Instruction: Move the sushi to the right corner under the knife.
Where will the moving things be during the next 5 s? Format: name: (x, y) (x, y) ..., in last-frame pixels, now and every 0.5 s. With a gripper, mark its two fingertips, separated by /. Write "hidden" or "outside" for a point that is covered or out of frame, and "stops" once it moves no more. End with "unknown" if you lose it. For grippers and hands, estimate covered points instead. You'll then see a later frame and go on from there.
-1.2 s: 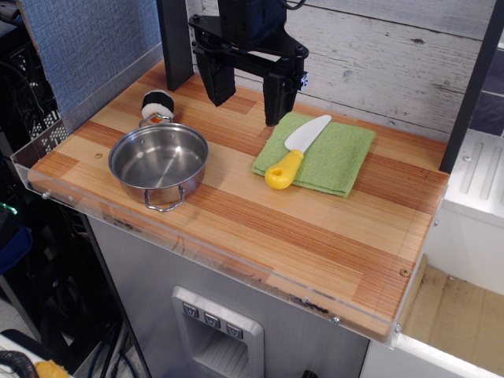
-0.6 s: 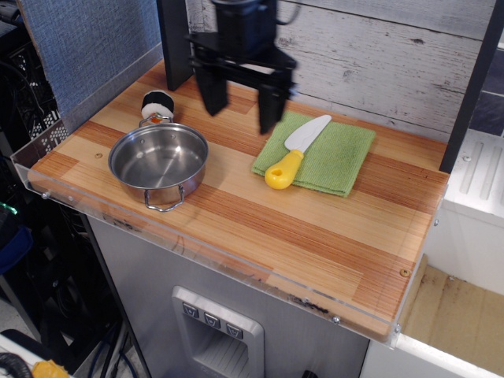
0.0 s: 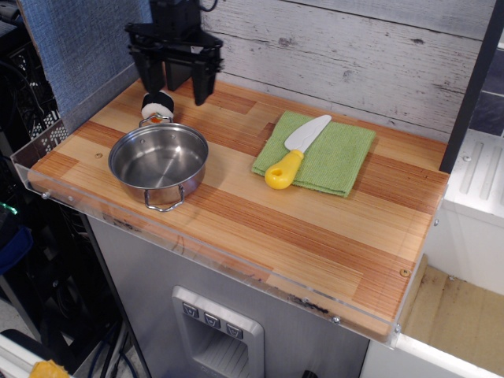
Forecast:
black and white sushi roll: (157, 108) (157, 108) (156, 107) (153, 104) (143, 87) (127, 43) (214, 92) (324, 180) (388, 246) (363, 246) (338, 241)
black robot gripper: (154, 93)/(199, 103) (130, 92)/(176, 100) (127, 102)/(173, 110) (127, 113)/(170, 120) (125, 101)/(162, 105) (110, 59)/(147, 63) (197, 105)/(232, 115) (302, 191)/(340, 207) (361, 255)/(402, 275) (338, 257)/(378, 273) (316, 254)/(355, 267)

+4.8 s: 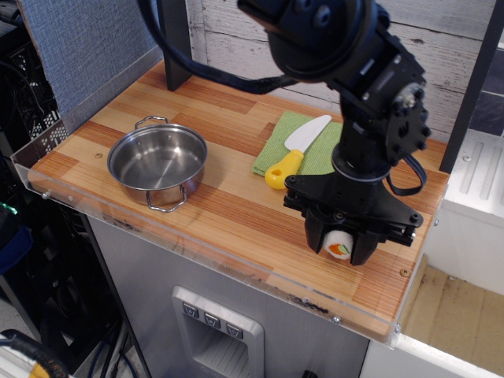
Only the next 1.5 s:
black and white sushi roll: (339, 239) (334, 244) (326, 246) (325, 244)
black robot gripper: (317, 252)/(355, 265) (311, 256)/(356, 269) (283, 228)/(345, 247) (247, 169)/(312, 189)

